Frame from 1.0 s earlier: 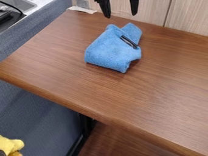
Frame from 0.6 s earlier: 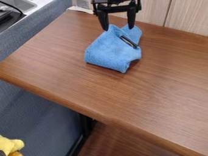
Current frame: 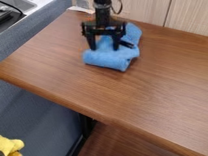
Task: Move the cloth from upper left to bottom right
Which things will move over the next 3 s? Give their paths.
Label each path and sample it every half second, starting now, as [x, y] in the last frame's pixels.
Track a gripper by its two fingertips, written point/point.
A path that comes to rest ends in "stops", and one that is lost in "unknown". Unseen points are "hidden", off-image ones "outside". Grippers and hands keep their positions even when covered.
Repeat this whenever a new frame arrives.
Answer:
blue cloth with black clip: [113, 48] [116, 48] [128, 61] [138, 80] [141, 84] stops
black robot gripper: [93, 50]/[116, 50] [95, 53]/[116, 55] [106, 62]/[128, 66] [114, 77]/[138, 84] [121, 63]/[148, 68] [122, 48]/[152, 52] [120, 38]/[151, 41]

